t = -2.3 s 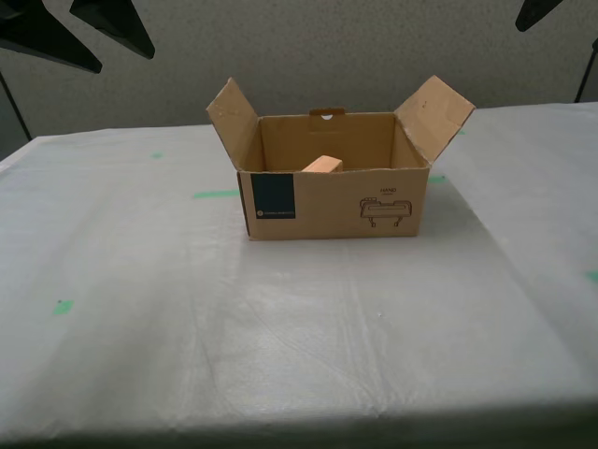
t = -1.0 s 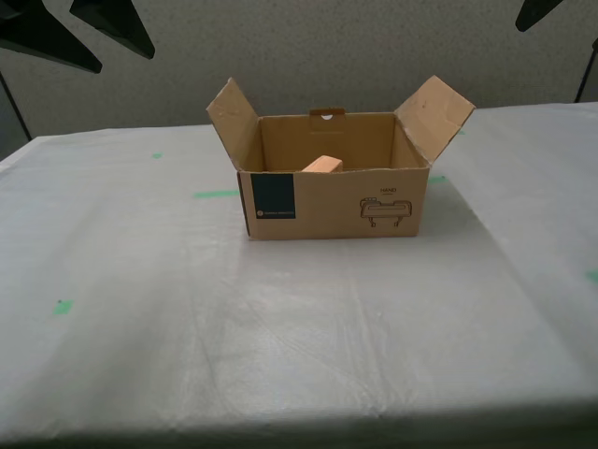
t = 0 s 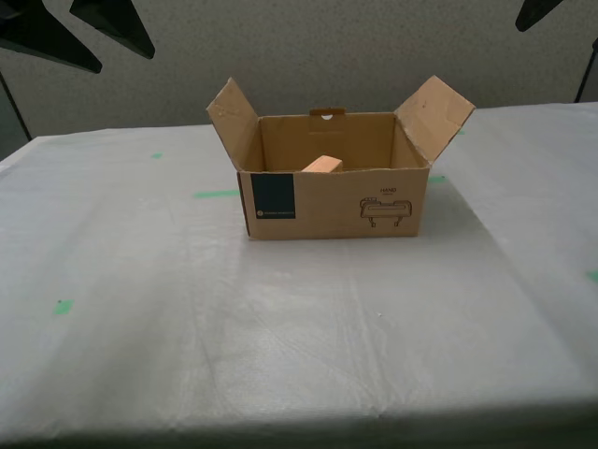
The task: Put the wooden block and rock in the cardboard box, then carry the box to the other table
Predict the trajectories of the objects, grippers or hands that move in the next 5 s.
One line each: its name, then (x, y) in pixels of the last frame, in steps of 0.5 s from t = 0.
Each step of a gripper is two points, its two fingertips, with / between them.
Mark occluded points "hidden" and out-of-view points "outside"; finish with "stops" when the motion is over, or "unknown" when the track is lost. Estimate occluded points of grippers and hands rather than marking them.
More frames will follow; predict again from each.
left gripper: (99, 70)/(152, 56) (99, 70)/(152, 56) (99, 70)/(152, 56) (101, 66)/(152, 55) (103, 60)/(154, 48) (105, 53)/(156, 42) stops

